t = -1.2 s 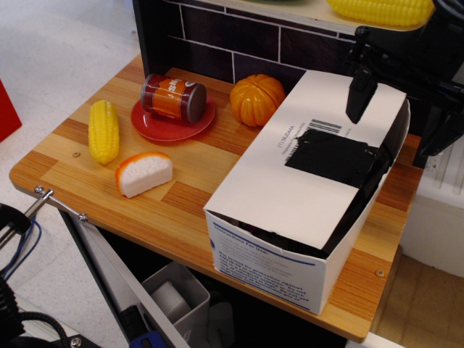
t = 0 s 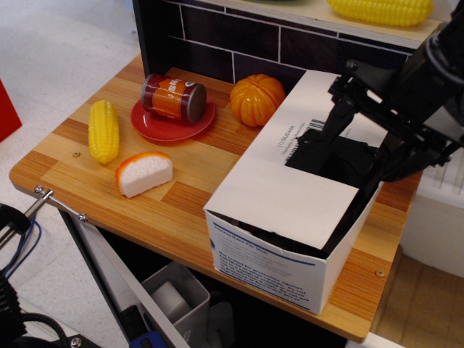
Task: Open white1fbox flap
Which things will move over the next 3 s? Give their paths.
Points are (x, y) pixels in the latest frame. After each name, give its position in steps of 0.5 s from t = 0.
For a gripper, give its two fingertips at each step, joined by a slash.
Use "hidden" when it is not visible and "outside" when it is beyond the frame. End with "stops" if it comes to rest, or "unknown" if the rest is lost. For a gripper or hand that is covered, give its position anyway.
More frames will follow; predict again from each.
white box flap with black tape: (310, 154) (309, 152) (307, 146) (293, 130) (269, 114) (252, 105) (245, 100)
black robot gripper: (323, 140)/(384, 180) (317, 132)/(373, 177) (312, 118)/(364, 166) (295, 72)/(340, 127) (256, 19)/(300, 79) (214, 1)/(257, 51) (194, 0)/(233, 39)

